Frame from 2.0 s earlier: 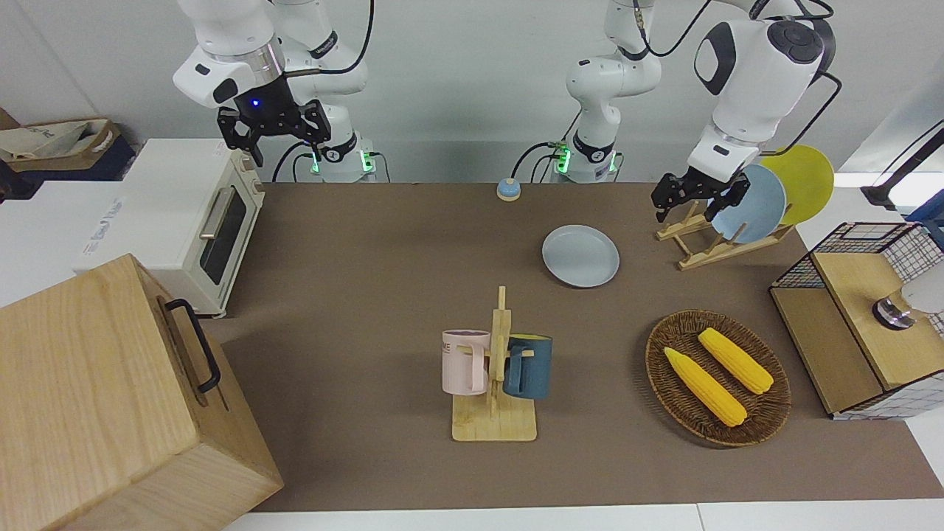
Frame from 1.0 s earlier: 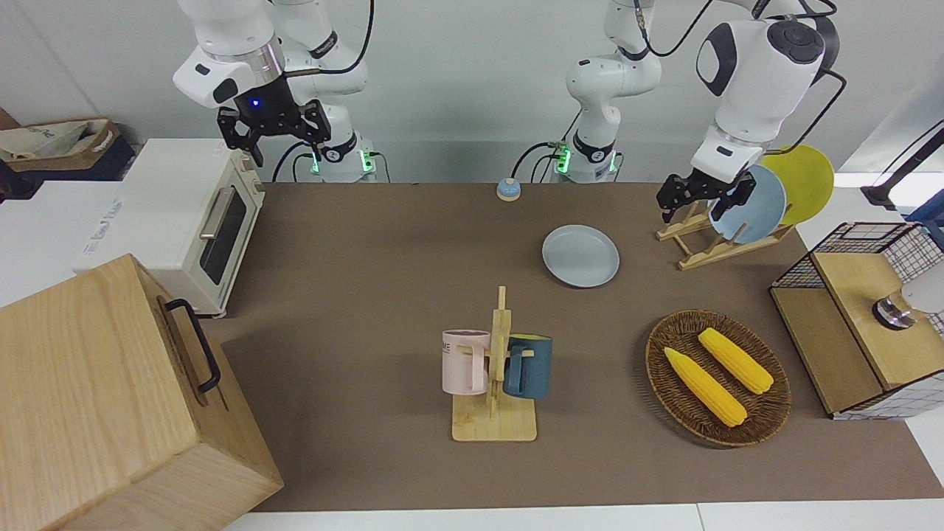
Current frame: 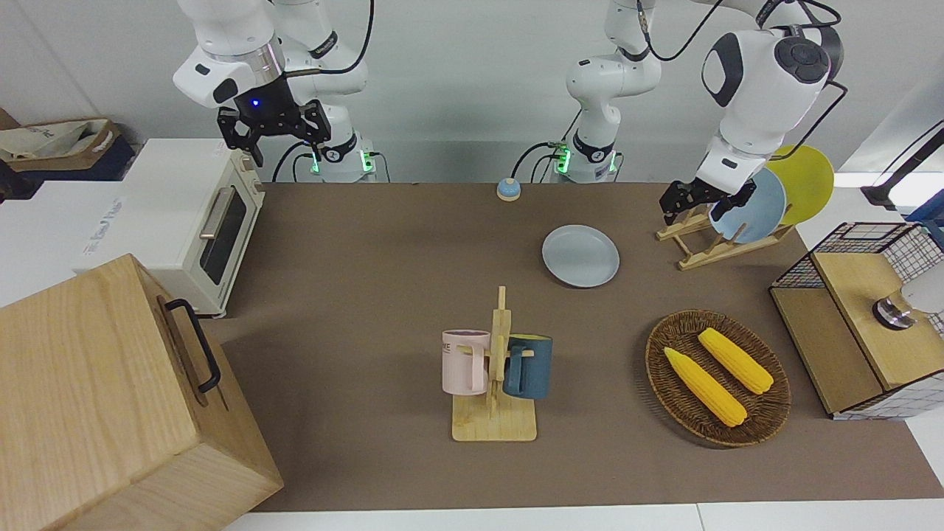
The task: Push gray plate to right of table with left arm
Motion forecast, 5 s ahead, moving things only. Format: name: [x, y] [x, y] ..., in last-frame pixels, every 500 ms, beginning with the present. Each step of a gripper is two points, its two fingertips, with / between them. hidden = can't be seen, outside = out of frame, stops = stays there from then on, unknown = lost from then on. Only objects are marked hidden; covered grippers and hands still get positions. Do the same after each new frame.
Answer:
robot's left gripper: [669, 221]/[712, 217] [664, 225]/[705, 220] [652, 239]/[692, 234] [637, 250]/[674, 246] [626, 252]/[661, 248] [620, 252]/[654, 247] [611, 255]/[644, 251] [608, 255]/[641, 252] [604, 255]/[636, 252] [614, 257]/[622, 256] [616, 256]/[618, 256]

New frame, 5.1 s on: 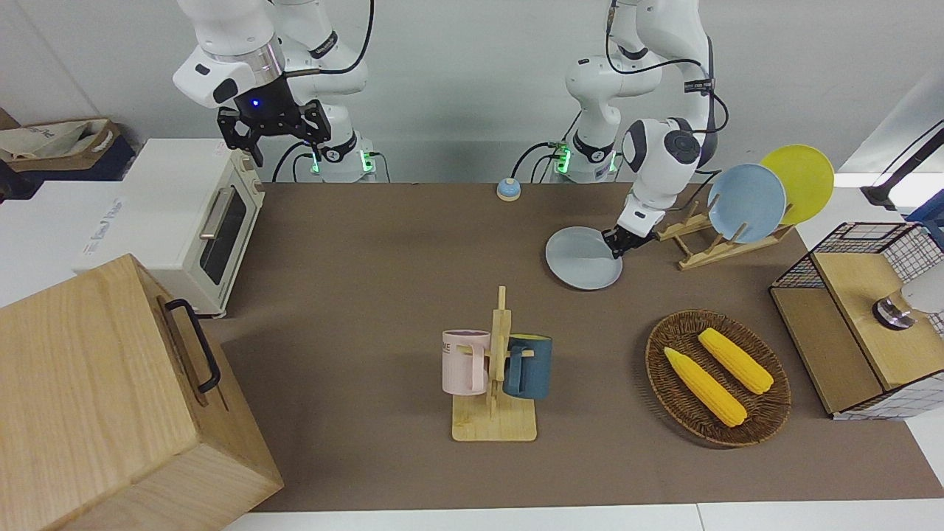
gray plate: [584, 258] [570, 260] [550, 261] [517, 260] [485, 261] [457, 265] [423, 269] [393, 271] [377, 270] [365, 270] [359, 270]
robot's left gripper: [616, 256]/[617, 256] [602, 256]/[603, 256] [583, 256]/[584, 256] [550, 254]/[551, 254] [515, 253]/[516, 252] [487, 254]/[488, 254] [454, 259]/[455, 258] [424, 259]/[426, 259] [410, 258]/[412, 258] [398, 257]/[399, 257] [387, 258]/[389, 257]

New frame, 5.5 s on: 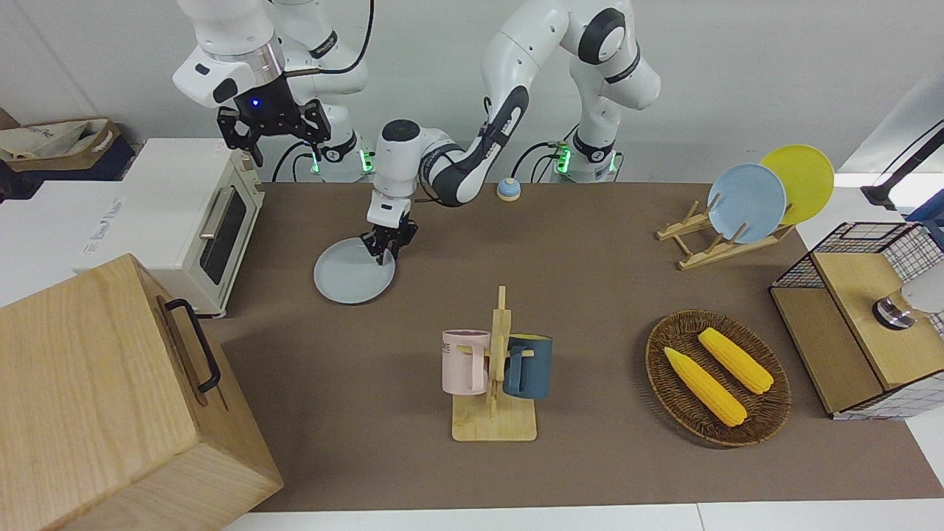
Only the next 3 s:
robot's left gripper: [380, 263]/[393, 259] [379, 272]/[412, 257] [434, 273]/[469, 254] [518, 247]/[559, 230] [618, 225]/[663, 212] [672, 203]/[719, 196] [663, 214]/[707, 212]

